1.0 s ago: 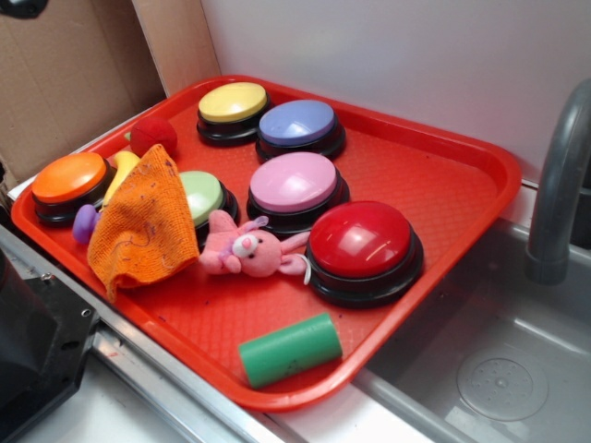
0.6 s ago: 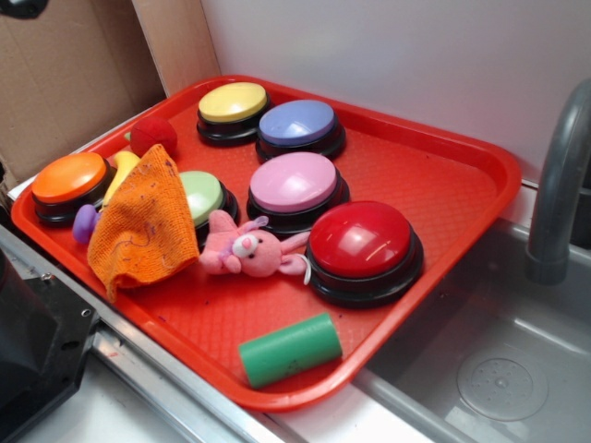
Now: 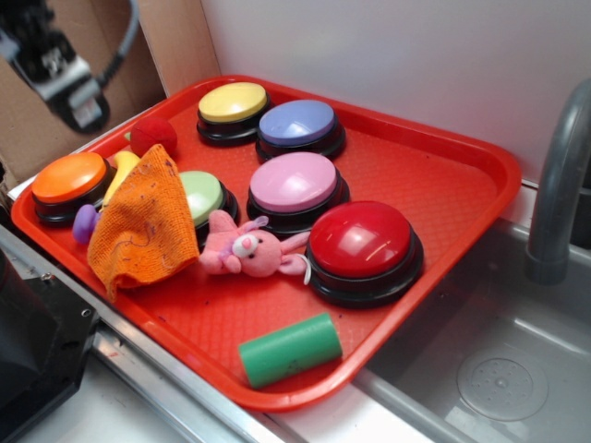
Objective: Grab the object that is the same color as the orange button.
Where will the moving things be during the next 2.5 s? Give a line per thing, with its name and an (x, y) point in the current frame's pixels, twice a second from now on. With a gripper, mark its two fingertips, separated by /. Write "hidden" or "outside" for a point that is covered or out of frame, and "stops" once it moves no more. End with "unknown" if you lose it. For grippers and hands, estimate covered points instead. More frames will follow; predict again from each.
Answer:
orange cloth: (145, 228) (145, 228) (145, 228) (140, 231) (135, 233) (131, 235)
robot's right gripper: (64, 92)/(101, 120) (103, 161)/(132, 197) (107, 204)/(138, 240) (104, 215)/(136, 249) (110, 231)/(126, 247) (111, 239)/(122, 248)

